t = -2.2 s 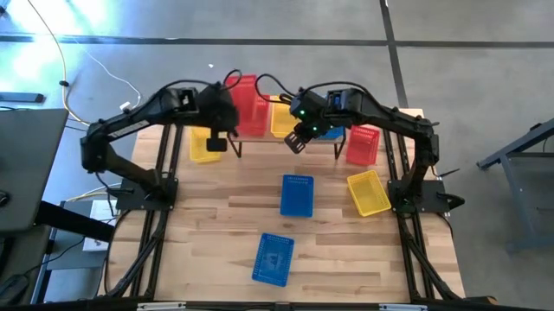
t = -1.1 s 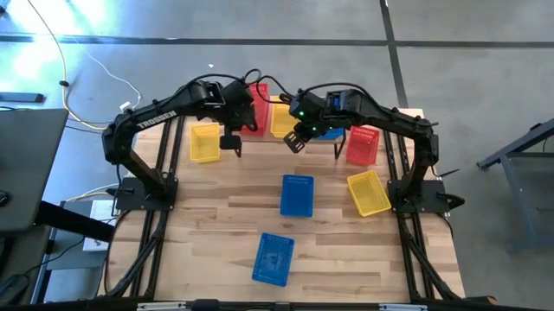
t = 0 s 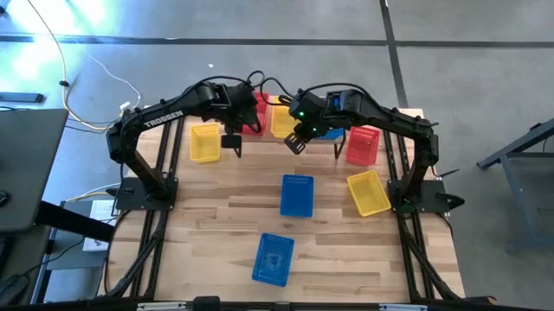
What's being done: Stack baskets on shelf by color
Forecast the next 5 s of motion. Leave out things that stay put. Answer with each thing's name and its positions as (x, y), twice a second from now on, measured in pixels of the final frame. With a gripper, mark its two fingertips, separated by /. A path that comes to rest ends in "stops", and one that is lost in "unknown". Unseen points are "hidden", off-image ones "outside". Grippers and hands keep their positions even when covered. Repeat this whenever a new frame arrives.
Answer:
blue plastic basket: (297, 195) (297, 195) (297, 195) (297, 195) (297, 195) (297, 195) (291, 202) (284, 211) (281, 182) (289, 141) (308, 114)
robot's left gripper: (241, 120)/(241, 126) (241, 119)/(241, 129) (232, 126)/(233, 134) (222, 146)/(223, 155) (222, 158)/(222, 166) (222, 158)/(222, 167) (222, 158)/(222, 167) (222, 158)/(222, 167) (222, 158)/(222, 167) (222, 158)/(222, 167) (221, 145)/(222, 154)
robot's right gripper: (297, 132)/(298, 131) (294, 141)/(296, 139) (292, 156)/(294, 151) (291, 188)/(292, 182) (294, 214)/(294, 208) (299, 219)/(300, 214) (302, 216)/(302, 216) (291, 229)/(291, 229) (286, 205)/(287, 205) (297, 163)/(297, 163) (315, 141)/(315, 141)

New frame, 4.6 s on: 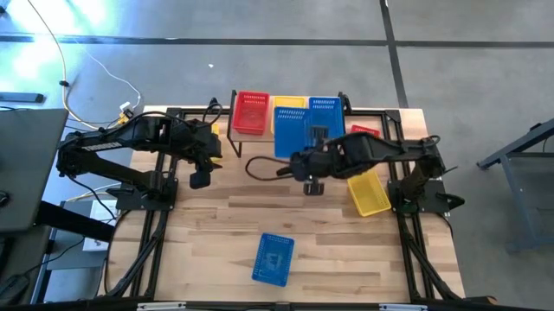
blue plastic basket: (292, 132) (313, 110) (321, 106) (327, 103) (325, 108) (327, 109) (327, 113) stops
robot's left gripper: (222, 158)/(222, 167) (220, 143)/(222, 151) (222, 134)/(224, 142) (219, 128)/(222, 136) (219, 128)/(221, 136) (217, 129)/(220, 137) (217, 129)/(220, 137) (217, 129)/(220, 137) (211, 136)/(214, 143) (205, 148)/(207, 155) (204, 154)/(204, 162)
robot's right gripper: (300, 157)/(300, 157) (319, 135)/(319, 135) (336, 122)/(336, 122) (332, 125)/(332, 125) (330, 129)/(330, 129) (334, 129)/(334, 129) (332, 128)/(332, 126) (331, 130)/(332, 124) (330, 132)/(331, 127) (329, 122)/(332, 116) (328, 106)/(331, 101)

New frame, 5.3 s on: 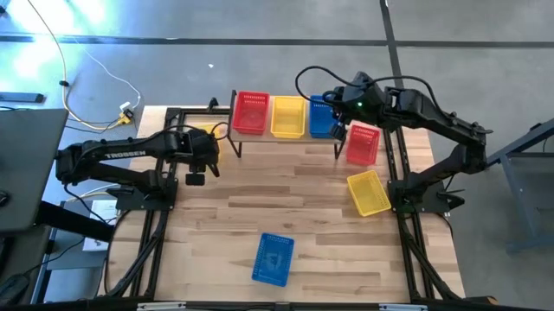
yellow plastic basket: (205, 143) (205, 143) (205, 143) (205, 143) (205, 142) (199, 137) (201, 123) (211, 118) (231, 130) (243, 152) (249, 159)
robot's left gripper: (205, 156)/(205, 163) (199, 161)/(198, 167) (199, 157)/(199, 162) (200, 155)/(200, 161) (199, 160)/(199, 161) (194, 157)/(194, 157) (191, 144)/(191, 144) (201, 138)/(201, 138) (219, 152)/(219, 152) (226, 169)/(226, 169) (228, 175)/(228, 175)
robot's right gripper: (328, 105)/(331, 99) (328, 105)/(331, 99) (328, 106)/(331, 100) (328, 106)/(331, 100) (327, 108)/(330, 102) (327, 108)/(330, 102) (327, 108)/(330, 103) (319, 120)/(323, 116) (305, 141)/(309, 138) (289, 152)/(293, 150) (272, 168)/(277, 169)

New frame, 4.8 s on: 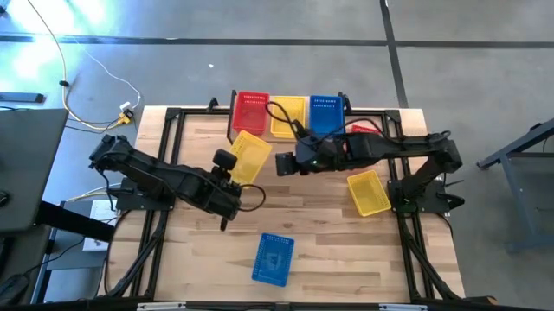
yellow plastic basket: (248, 158) (250, 161) (249, 161) (249, 163) (252, 164) (259, 169) (266, 174) (274, 154) (281, 119) (290, 95) (293, 98)
robot's left gripper: (228, 174)/(228, 174) (229, 173)/(229, 173) (230, 172)/(230, 172) (231, 174)/(231, 174) (235, 178)/(233, 180) (236, 181)/(233, 190) (235, 182)/(232, 194) (230, 171)/(227, 184) (225, 147)/(226, 160) (221, 130)/(224, 143) (220, 124)/(224, 137)
robot's right gripper: (278, 163)/(282, 163) (265, 174)/(270, 175) (265, 167)/(270, 168) (264, 165)/(269, 167) (267, 163)/(267, 163) (273, 158)/(273, 158) (282, 162)/(282, 162) (278, 157)/(278, 157) (291, 111)/(291, 111) (304, 86)/(304, 86) (304, 99)/(304, 99)

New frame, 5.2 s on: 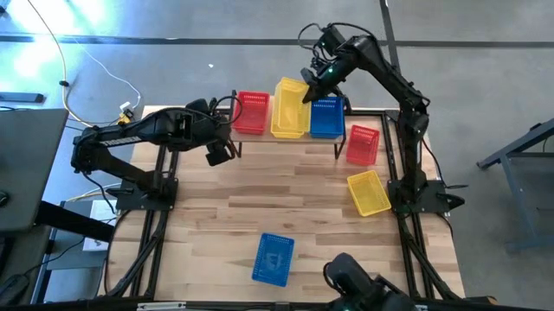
yellow plastic basket: (293, 105) (293, 107) (295, 107) (295, 107) (296, 108) (295, 110) (293, 111) (292, 114) stops
robot's right gripper: (303, 103)/(303, 103) (303, 107)/(303, 107) (305, 106)/(305, 106) (306, 105)/(306, 105) (307, 105)/(307, 105) (305, 106)/(305, 106) (304, 105)/(307, 106) (305, 103)/(308, 104) (304, 100)/(307, 100) (316, 103)/(318, 101) (333, 99)/(335, 97)

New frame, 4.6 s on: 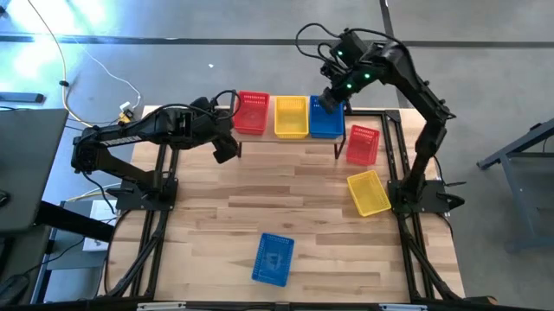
robot's left gripper: (224, 120)/(230, 132) (227, 122)/(233, 133) (234, 127)/(240, 139) (239, 146)/(245, 155) (239, 178)/(243, 190) (242, 202)/(248, 213) (244, 218)/(253, 226) (247, 232)/(256, 239) (254, 237)/(263, 243) (256, 243)/(265, 249) (262, 246)/(262, 246)
robot's right gripper: (320, 103)/(322, 101) (335, 98)/(338, 96) (349, 102)/(353, 100) (360, 122)/(363, 121) (340, 150)/(343, 149) (326, 180)/(329, 179) (322, 195)/(324, 192) (323, 196)/(325, 193) (324, 196)/(326, 193) (325, 197)/(326, 194) (326, 201)/(326, 197)

